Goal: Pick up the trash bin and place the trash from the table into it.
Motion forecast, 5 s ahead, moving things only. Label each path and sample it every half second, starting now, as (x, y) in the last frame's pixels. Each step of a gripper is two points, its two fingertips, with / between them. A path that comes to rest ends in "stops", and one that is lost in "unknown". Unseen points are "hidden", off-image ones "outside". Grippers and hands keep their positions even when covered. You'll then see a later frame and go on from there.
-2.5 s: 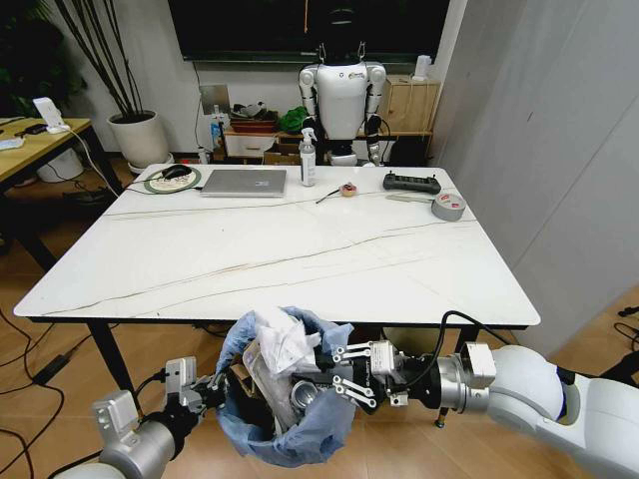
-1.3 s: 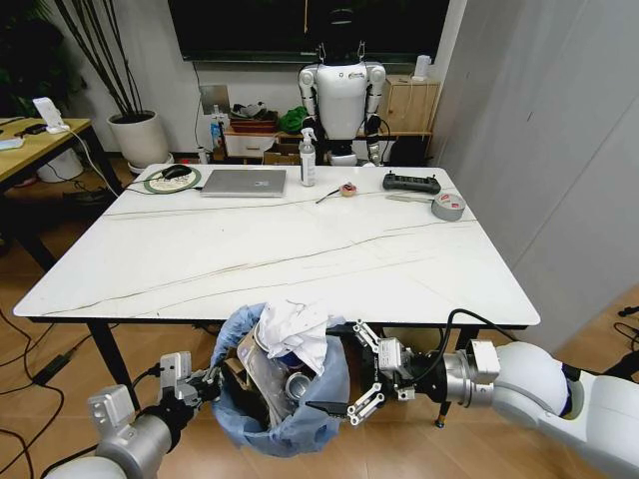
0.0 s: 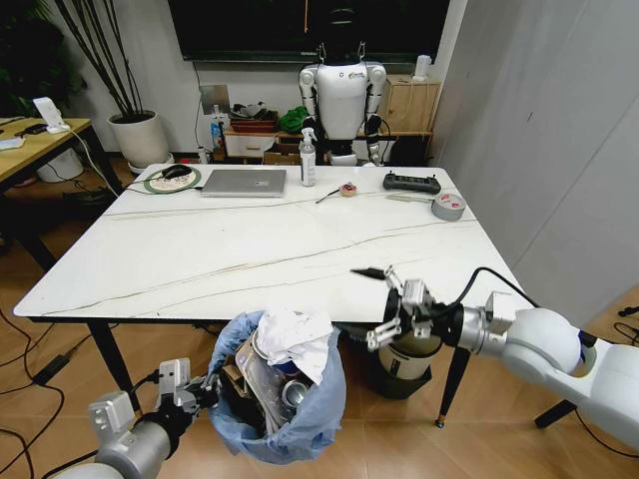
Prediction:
trash bin with blue liner: (278, 387) (274, 389) (273, 390) (270, 395) (267, 396) (263, 397) (258, 398) (254, 397) (251, 395) stops
crumpled white tissue: (296, 340) (293, 343) (292, 344) (290, 350) (287, 354) (284, 356) (281, 357) (278, 357) (274, 355) stops
robot's left gripper: (227, 364)/(227, 364) (223, 365)/(223, 365) (223, 366)/(223, 366) (221, 372)/(221, 372) (217, 369)/(217, 369) (212, 371)/(213, 371) (207, 370)/(207, 370) (206, 373)/(206, 373) stops
robot's right gripper: (352, 276)/(338, 323) (421, 202)/(391, 223) (524, 233)/(487, 240) (567, 299)/(526, 301) (601, 339)/(553, 339) stops

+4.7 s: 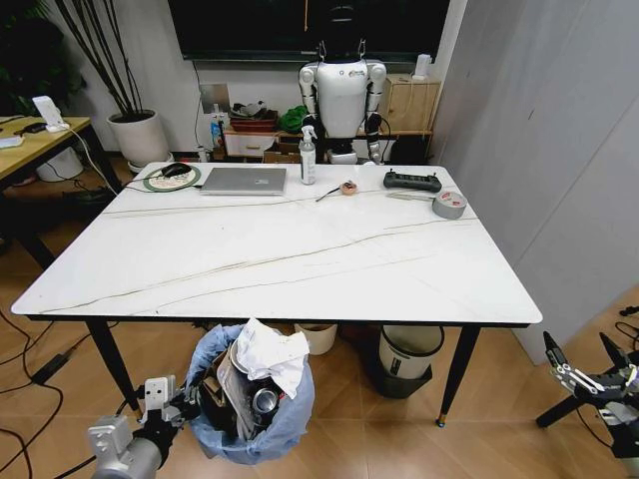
trash bin with blue liner: (250, 394) (249, 393) (248, 395) (246, 397) (246, 405) (243, 406) (239, 406) stops
crumpled white tissue: (273, 353) (271, 352) (269, 354) (268, 357) (268, 366) (264, 367) (258, 367) (255, 368) stops
robot's left gripper: (202, 374)/(202, 374) (200, 374)/(201, 374) (199, 375)/(199, 375) (198, 378)/(198, 378) (201, 384)/(201, 384) (197, 388)/(198, 388) (193, 391)/(193, 391) stops

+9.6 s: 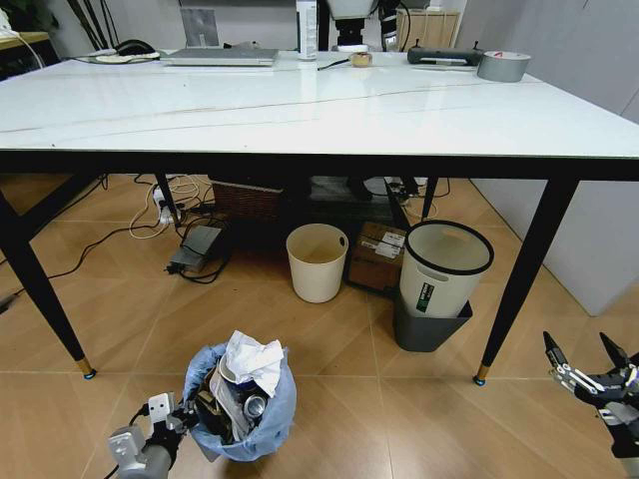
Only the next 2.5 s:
robot's left gripper: (195, 390)/(196, 390) (197, 389)/(197, 389) (198, 389)/(198, 389) (193, 389)/(205, 385) (183, 397)/(214, 388) (179, 379)/(218, 373)

